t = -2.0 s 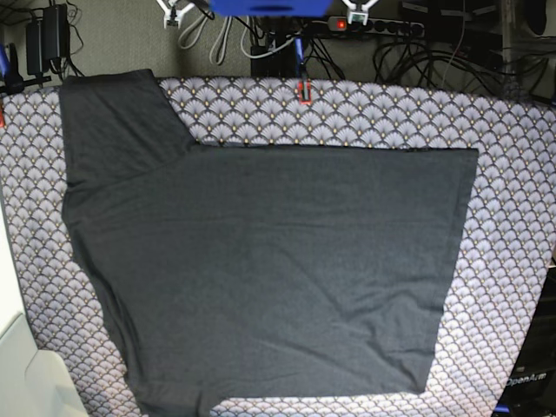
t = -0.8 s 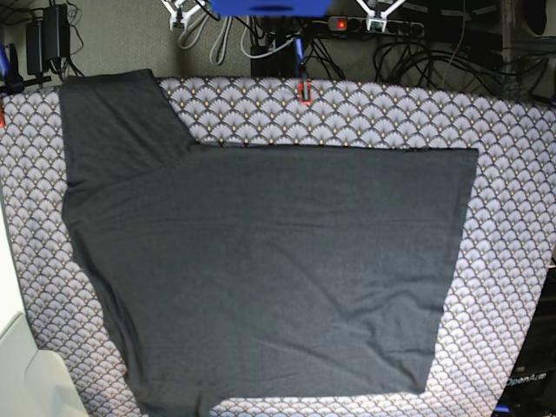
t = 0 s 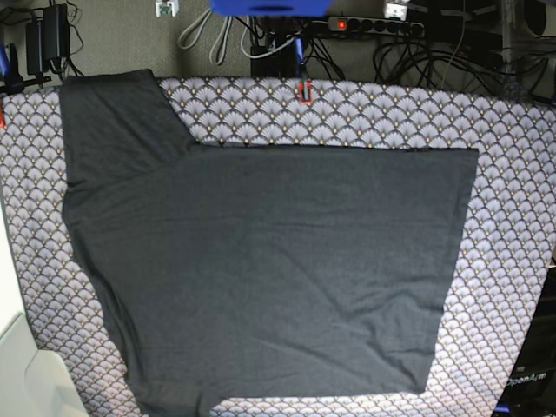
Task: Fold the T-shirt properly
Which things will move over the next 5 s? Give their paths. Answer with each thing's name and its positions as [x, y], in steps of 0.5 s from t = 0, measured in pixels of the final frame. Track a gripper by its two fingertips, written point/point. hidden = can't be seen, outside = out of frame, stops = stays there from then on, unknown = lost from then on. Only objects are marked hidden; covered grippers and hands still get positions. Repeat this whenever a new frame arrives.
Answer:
robot's left gripper: outside outside [442, 30]/[442, 30] [444, 43]/[444, 43] [462, 56]/[462, 56] [467, 62]/[447, 63] [468, 63]/[448, 64] [518, 84]/[501, 89] outside/[554, 131] [524, 164]/[509, 172] [490, 165]/[469, 174]
robot's right gripper: outside outside [89, 37]/[88, 37] [63, 122]/[62, 122] [74, 120]/[49, 125] [78, 114]/[55, 117] [82, 117]/[60, 120] [76, 112]/[74, 113] [75, 108]/[74, 108] stops

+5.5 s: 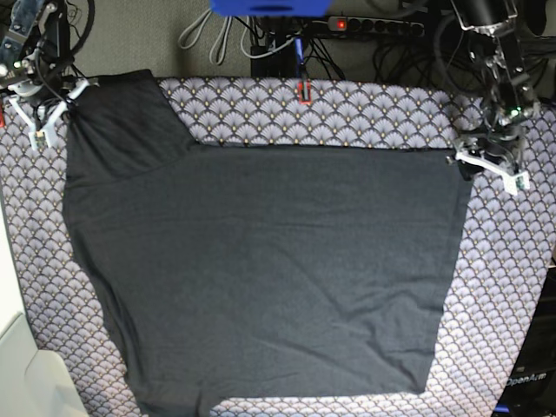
dark grey T-shirt: [255, 257] [255, 257] [255, 256] [255, 249] [255, 238] [256, 235] [255, 252] [256, 269] [258, 274] [259, 279] [260, 284]
robot's left gripper: [485, 165]/[465, 173] [467, 167]/[457, 169] [461, 157]/[460, 158] [464, 138]/[463, 138] [484, 121]/[483, 121] [495, 132]/[493, 132] [498, 181]/[497, 181] [494, 197]/[493, 197] [483, 221]/[482, 222] [478, 234]/[477, 234] [480, 247]/[479, 248]
robot's right gripper: [77, 108]/[76, 108] [77, 108]/[76, 108] [78, 103]/[76, 103] [62, 102]/[60, 102] [53, 84]/[52, 84] [53, 91]/[51, 92] [41, 142]/[40, 143] [54, 182]/[52, 183] [43, 211]/[42, 212] [62, 236]/[60, 237] [55, 247]/[54, 247]

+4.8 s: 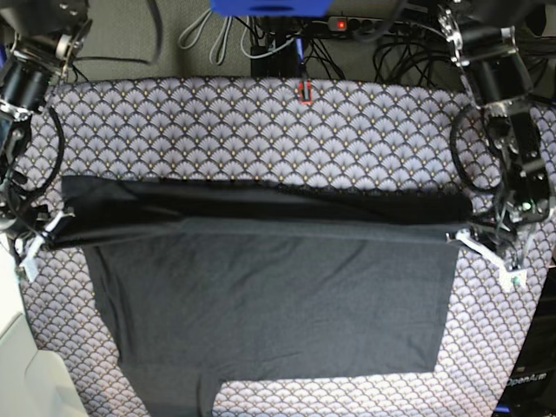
robot's left gripper: [481, 248]/[480, 248] [479, 256]/[478, 256] [489, 254]/[474, 258] [497, 233]/[478, 239] [477, 206]/[458, 212] [477, 208]/[459, 214] [475, 205]/[457, 211] [469, 204]/[459, 207] [465, 206]/[463, 206] stops
robot's right gripper: [53, 243]/[52, 243] [59, 247]/[58, 247] [67, 250]/[54, 254] [77, 224]/[57, 231] [81, 208]/[62, 215] [81, 208]/[61, 215] [81, 208]/[61, 215] [69, 203]/[50, 208] [64, 192]/[44, 197] [76, 189]/[56, 194] [82, 181]/[63, 185]

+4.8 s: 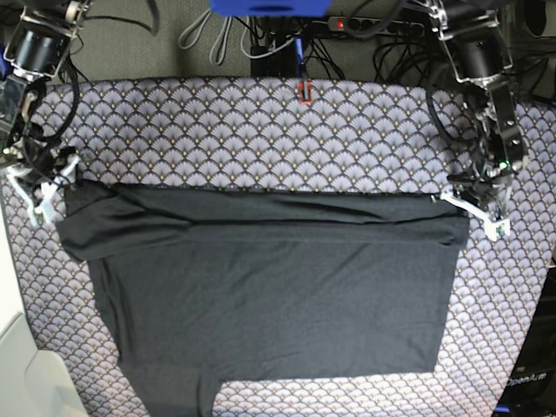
dark grey T-shirt: [260, 285] [260, 285] [260, 284] [260, 278] [260, 269] [260, 259] [260, 264] [260, 258] [260, 237] [260, 228] [261, 218]
robot's left gripper: [465, 205]/[463, 206] [465, 205]/[463, 206] [465, 205]/[464, 205] [472, 199]/[471, 200] [482, 184]/[480, 184] [505, 188]/[503, 188] [503, 218]/[501, 218] [500, 208]/[499, 208] [494, 163]/[492, 163] [491, 141]/[489, 142] [493, 126]/[492, 127]
robot's right gripper: [80, 181]/[61, 185] [82, 182]/[63, 185] [73, 184]/[71, 184] [64, 179]/[62, 180] [45, 162]/[42, 163] [27, 163]/[25, 164] [28, 214]/[25, 215] [38, 199]/[35, 200] [57, 142]/[55, 142] [49, 118]/[47, 119] [53, 103]/[50, 104]

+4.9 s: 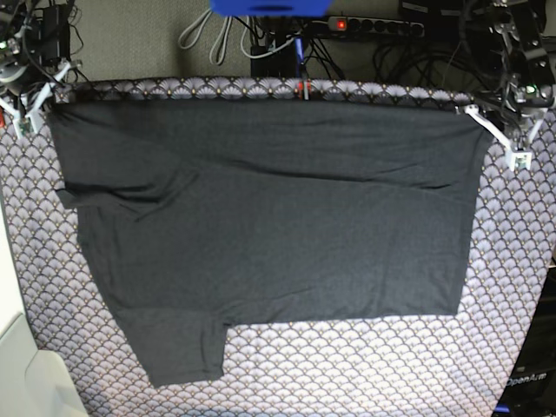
robot's left gripper: [493, 127]/[492, 127] [492, 122]/[490, 122] [503, 114]/[482, 115] [542, 152]/[523, 158] [527, 242]/[508, 249] [512, 248]/[494, 256] [497, 248]/[480, 256] [497, 246]/[479, 254] [496, 246]/[479, 254] [495, 255]/[481, 262] [463, 282]/[441, 288]
robot's right gripper: [52, 104]/[50, 105] [53, 103]/[50, 103] [39, 100]/[18, 105] [32, 175]/[10, 180] [95, 259]/[75, 265] [109, 292]/[92, 292] [119, 289]/[100, 290] [101, 272]/[82, 271] [101, 262]/[84, 261] [94, 257]/[92, 257] [94, 257]/[92, 257]

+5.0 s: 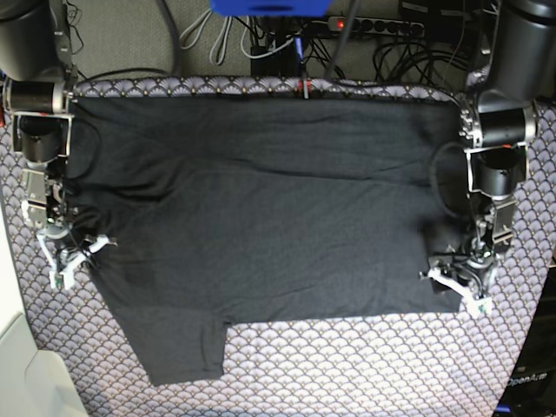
dark grey T-shirt: [261, 215] [261, 215] [261, 215] [261, 215] [261, 215] [261, 202] [260, 189] [259, 178] [257, 171] [256, 164] [255, 163]
robot's left gripper: [463, 282]/[441, 288] [485, 272]/[464, 280] [469, 273]/[447, 280] [466, 268]/[456, 272] [458, 272]/[457, 272] [471, 259]/[470, 259] [492, 248]/[490, 249] [499, 224]/[498, 224] [501, 201]/[499, 202] [505, 196]/[503, 196] [501, 177]/[499, 177]
robot's right gripper: [94, 257]/[92, 257] [93, 257]/[92, 257] [94, 257]/[92, 257] [94, 257]/[92, 257] [96, 253]/[95, 253] [75, 249]/[74, 249] [64, 219]/[62, 220] [62, 183]/[60, 184] [64, 160]/[62, 161] [62, 155]/[60, 156] [62, 150]/[60, 150]

